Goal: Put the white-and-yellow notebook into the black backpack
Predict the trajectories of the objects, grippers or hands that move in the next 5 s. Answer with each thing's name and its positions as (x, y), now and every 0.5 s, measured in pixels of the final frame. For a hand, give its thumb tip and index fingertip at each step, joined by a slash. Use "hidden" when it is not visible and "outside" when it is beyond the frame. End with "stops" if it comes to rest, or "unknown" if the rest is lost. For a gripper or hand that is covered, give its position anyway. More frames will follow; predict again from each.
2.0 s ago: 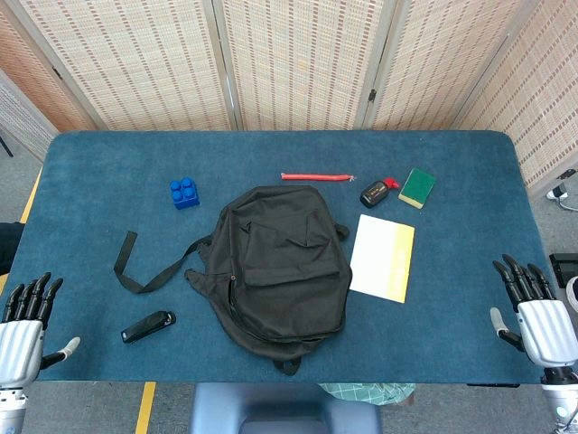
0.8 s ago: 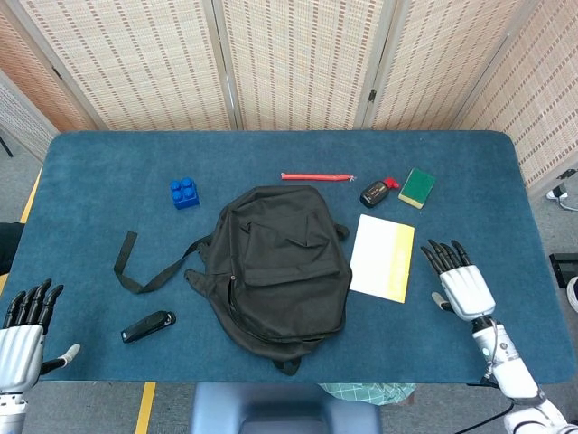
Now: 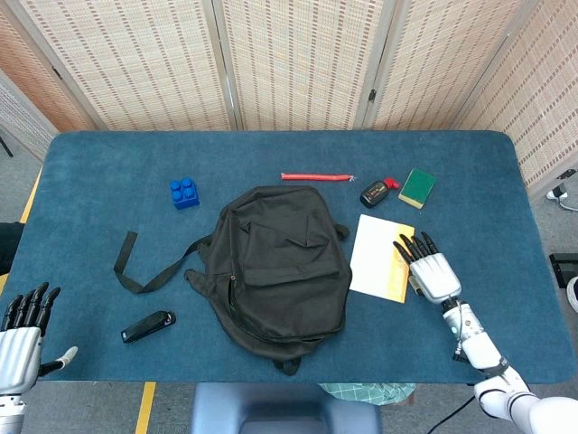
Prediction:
white-and-yellow notebook: (382, 259) (382, 259) (382, 259) (375, 254) (367, 250) (366, 250) (366, 250) (366, 250) (376, 246) (397, 235) (433, 217)
left robot hand: (75, 348)/(60, 288) (77, 348)/(61, 288) (78, 350)/(62, 289) (76, 351)/(60, 290) (76, 351)/(60, 291) (77, 352)/(62, 292) (78, 353)/(63, 292) (80, 354)/(65, 293) (86, 349)/(75, 288) (100, 335)/(98, 274) (168, 323)/(187, 274)
right robot hand: (410, 277)/(394, 242) (407, 275)/(391, 243) (406, 273)/(388, 241) (396, 268)/(377, 234) (386, 264)/(366, 229) (380, 265)/(363, 237) (377, 266)/(367, 251) (378, 267)/(374, 259) (391, 266)/(390, 259) (419, 259)/(418, 250) (458, 257)/(459, 245)

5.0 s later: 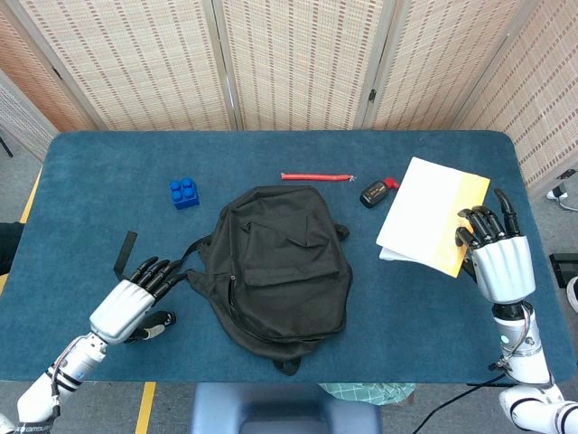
white-and-yellow notebook: (433, 217) (439, 224) (442, 226) (443, 226) (438, 231) (405, 257) (346, 308) (296, 316) (287, 303) (277, 293) (270, 286)
left robot hand: (168, 323)/(187, 274) (227, 343)/(262, 299) (246, 337)/(274, 296) (258, 329)/(278, 292) (263, 311)/(272, 285) (257, 275)/(260, 254) (250, 240)/(245, 222) (247, 234)/(242, 216) stops
right robot hand: (458, 257)/(459, 245) (464, 264)/(465, 251) (467, 265)/(468, 252) (469, 265)/(470, 253) (465, 270)/(466, 258) (441, 296)/(441, 282) (390, 335)/(387, 322) (334, 335)/(332, 322) (316, 319)/(314, 310) (302, 309)/(301, 303) (287, 301)/(281, 289)

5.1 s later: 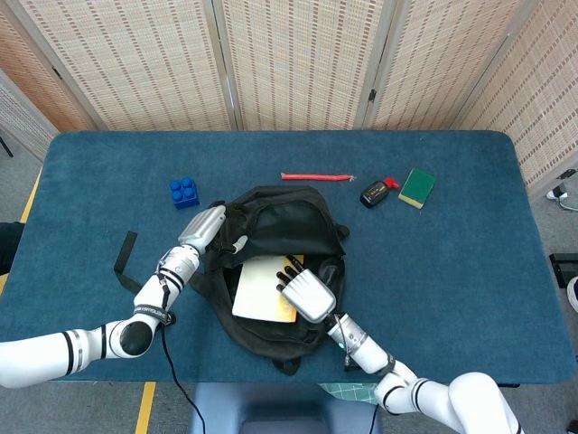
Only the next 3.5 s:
white-and-yellow notebook: (269, 285) (273, 279) (282, 281) (291, 284) (282, 281) (281, 281) hidden hidden
left robot hand: (246, 237)/(241, 218) (242, 236)/(239, 217) (241, 239)/(238, 220) (239, 239)/(237, 221) (238, 240)/(236, 222) (236, 255)/(237, 229) (220, 265)/(224, 222) (196, 255)/(202, 209)
right robot hand: (285, 300)/(278, 288) (292, 292)/(285, 277) (300, 293)/(296, 278) (313, 296)/(306, 279) (318, 295)/(300, 268) (356, 305)/(337, 273) (406, 303)/(385, 263) (424, 297)/(407, 252)

